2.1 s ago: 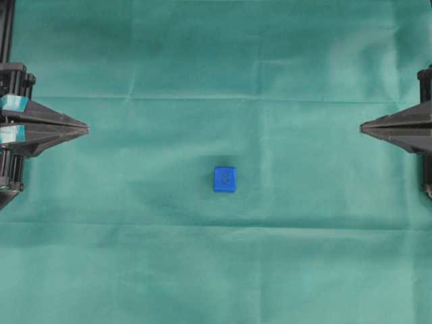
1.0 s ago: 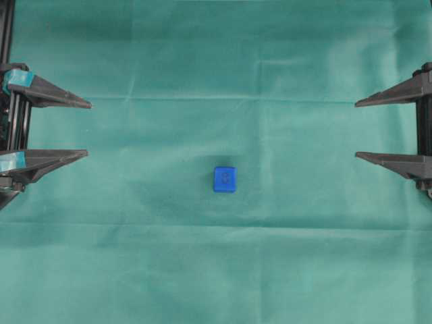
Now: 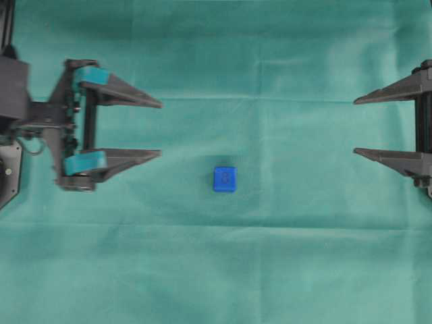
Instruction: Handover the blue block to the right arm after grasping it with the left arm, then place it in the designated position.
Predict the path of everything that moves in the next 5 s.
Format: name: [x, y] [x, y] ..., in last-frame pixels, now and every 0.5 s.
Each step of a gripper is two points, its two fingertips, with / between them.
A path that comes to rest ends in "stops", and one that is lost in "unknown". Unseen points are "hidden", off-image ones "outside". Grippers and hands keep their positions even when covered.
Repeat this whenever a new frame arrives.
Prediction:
robot's left gripper: [169, 98]/[165, 162] [230, 104]/[228, 167] [237, 109]/[235, 171] [241, 131]/[237, 187] [236, 137]/[233, 192] [237, 137]/[234, 192] [237, 137]/[234, 192] [237, 142]/[235, 195] [238, 152]/[237, 201] [236, 159]/[235, 204] [231, 155]/[232, 198]
robot's right gripper: [365, 156]/[362, 95] [363, 154]/[361, 93] [363, 154]/[360, 93] [362, 155]/[360, 94] [361, 155]/[359, 95] [361, 155]/[359, 95] [360, 155]/[358, 95] [360, 156]/[357, 95] [358, 156]/[356, 97] stops

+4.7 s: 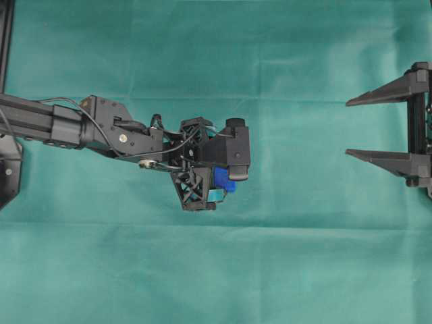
blue block: [225, 180] [224, 180] [224, 181] [223, 174] [221, 161] [218, 149] [218, 146] [218, 146] [217, 146] [213, 144] [197, 137]
robot's left gripper: [230, 155]/[231, 198] [231, 163]/[231, 195] [230, 174]/[230, 194] [232, 172]/[232, 193] [232, 155]/[232, 180] [227, 139]/[226, 167] [226, 137]/[225, 165] [225, 136]/[224, 165] [226, 136]/[225, 165] [222, 134]/[221, 164] [206, 126]/[204, 156]

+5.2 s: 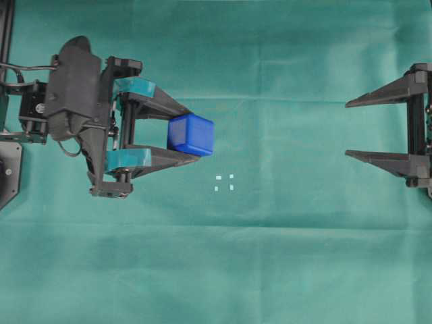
robot's right gripper: [355, 157]/[353, 99] [355, 157]/[353, 98] [355, 158]/[353, 99] [355, 159]/[354, 97] [354, 155]/[359, 94] [353, 152]/[364, 111] [353, 151]/[365, 113] [353, 151]/[365, 114] [350, 152]/[360, 115] [316, 154]/[319, 117] [263, 152]/[255, 114]

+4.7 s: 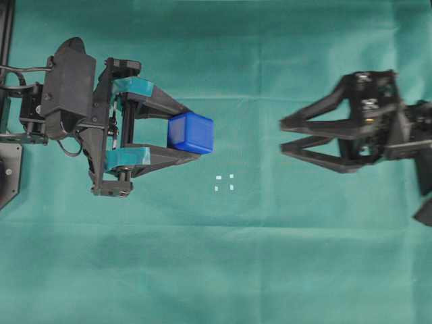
blue block: [191, 133] [191, 133] [191, 133] [190, 132] [190, 129] [197, 126] [229, 120] [245, 118] [246, 122] [246, 119] [247, 117]
robot's left gripper: [201, 122]/[199, 152] [201, 122]/[199, 153] [201, 122]/[199, 152] [200, 121]/[199, 151] [199, 121]/[198, 151] [198, 104]/[195, 169] [171, 100]/[166, 166] [171, 95]/[167, 160] stops
robot's right gripper: [290, 152]/[288, 114] [240, 152]/[228, 114] [199, 152]/[181, 115] [191, 144]/[177, 119] [192, 143]/[178, 119] [192, 141]/[179, 117] [233, 136]/[224, 111] [244, 131]/[236, 104] [242, 142]/[238, 98] [240, 138]/[241, 97] [240, 137]/[241, 97]

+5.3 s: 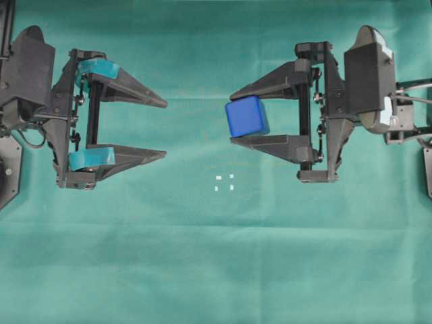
blue block: [247, 117] [248, 116] [248, 115] [258, 119] [261, 123] [250, 136] [233, 160] [226, 166] [218, 172] [211, 178] [211, 178]
robot's right gripper: [240, 136]/[242, 96] [240, 136]/[242, 96] [241, 135]/[244, 95] [250, 137]/[255, 100] [254, 139]/[260, 103] [239, 153]/[244, 119] [221, 179]/[224, 149] [216, 185]/[218, 158] [207, 191]/[209, 165] stops

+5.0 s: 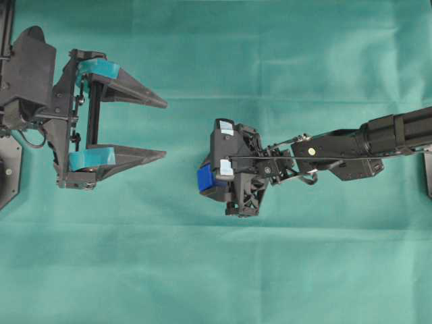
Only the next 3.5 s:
blue block: [211, 178] [227, 178] stops
robot's right gripper: [204, 192]/[207, 166] [206, 201]/[211, 160] [206, 198]/[210, 157] [209, 186]/[215, 142] [222, 161]/[230, 111] [235, 148]/[244, 93] [253, 145]/[261, 86] [284, 140]/[289, 78]

